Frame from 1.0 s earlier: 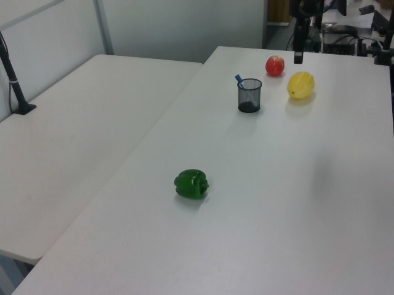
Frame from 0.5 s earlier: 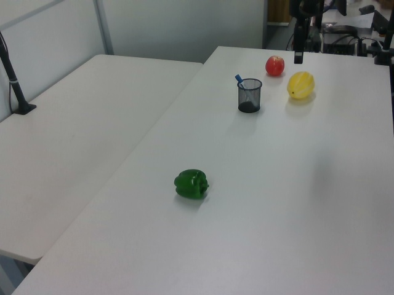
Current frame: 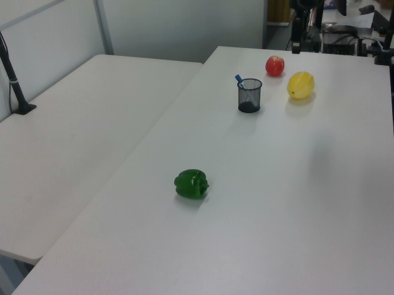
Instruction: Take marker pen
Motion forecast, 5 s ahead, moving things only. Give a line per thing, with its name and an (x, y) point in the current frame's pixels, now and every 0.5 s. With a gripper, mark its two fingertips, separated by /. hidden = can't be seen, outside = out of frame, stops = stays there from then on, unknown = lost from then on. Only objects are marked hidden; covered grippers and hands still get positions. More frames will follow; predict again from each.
blue-capped marker pen: (247, 91) (247, 91) (247, 91) (247, 91) (247, 91) (247, 91) (246, 78) (245, 51) (258, 69) (289, 84) (292, 112)
gripper: (301, 41)/(295, 53) (277, 34)/(268, 46) (254, 50)/(243, 61) (242, 67)/(231, 78) (242, 75)/(236, 80) (240, 78)/(238, 80) (238, 65)/(236, 67) (237, 32)/(234, 34) (245, 56)/(243, 58) (274, 77)/(272, 79) (274, 103)/(273, 106)

